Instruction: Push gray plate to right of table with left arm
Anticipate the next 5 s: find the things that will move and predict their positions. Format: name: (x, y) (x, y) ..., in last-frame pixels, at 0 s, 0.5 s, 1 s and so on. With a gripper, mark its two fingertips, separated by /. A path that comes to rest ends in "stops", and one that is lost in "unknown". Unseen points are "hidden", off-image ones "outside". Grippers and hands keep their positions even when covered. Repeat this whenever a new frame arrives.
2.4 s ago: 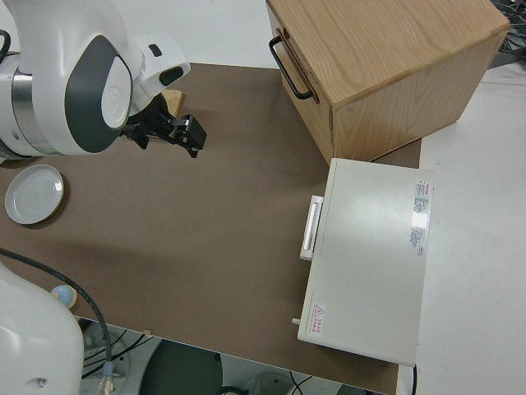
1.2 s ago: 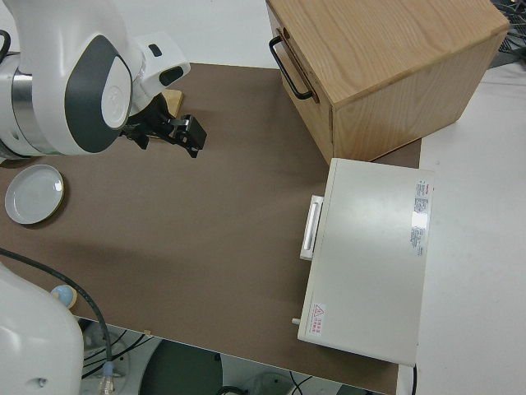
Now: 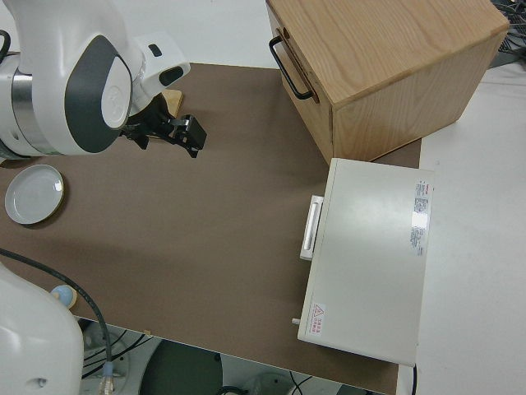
gray plate: (35, 194) (35, 194) (35, 194) (35, 194) (35, 194) (35, 194) (34, 196) (34, 200) (34, 204) (35, 206) (42, 207)
left gripper: outside outside outside outside outside outside (6, 204)/(1, 208) (9, 205)/(5, 209) (12, 207)/(9, 210) (15, 207)/(12, 210) (21, 208)/(18, 210)

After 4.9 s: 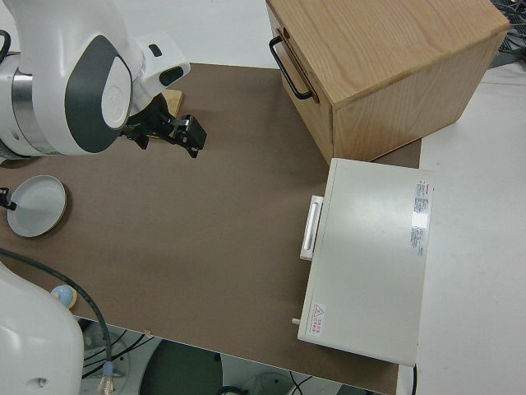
gray plate: (37, 206) (55, 209) (74, 213) (91, 214) (106, 215) (121, 216) (133, 219) (144, 222) (155, 226) (168, 233) (172, 234)
left gripper: (16, 207)/(13, 209) (34, 211)/(30, 213) (51, 216)/(47, 218) (67, 220)/(63, 221) (81, 222)/(78, 224) (96, 225)/(93, 227) (107, 228)/(104, 230) (117, 232)/(114, 234) (128, 236)/(124, 238) (141, 243)/(138, 245) (149, 241)/(136, 247)

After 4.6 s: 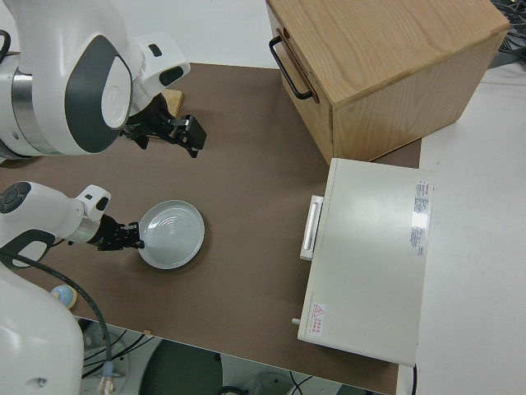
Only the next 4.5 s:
left gripper: (144, 244)/(141, 246) (150, 240)/(135, 248) (150, 234)/(124, 246) (108, 217)/(79, 225) (71, 202)/(40, 206) outside outside outside outside outside

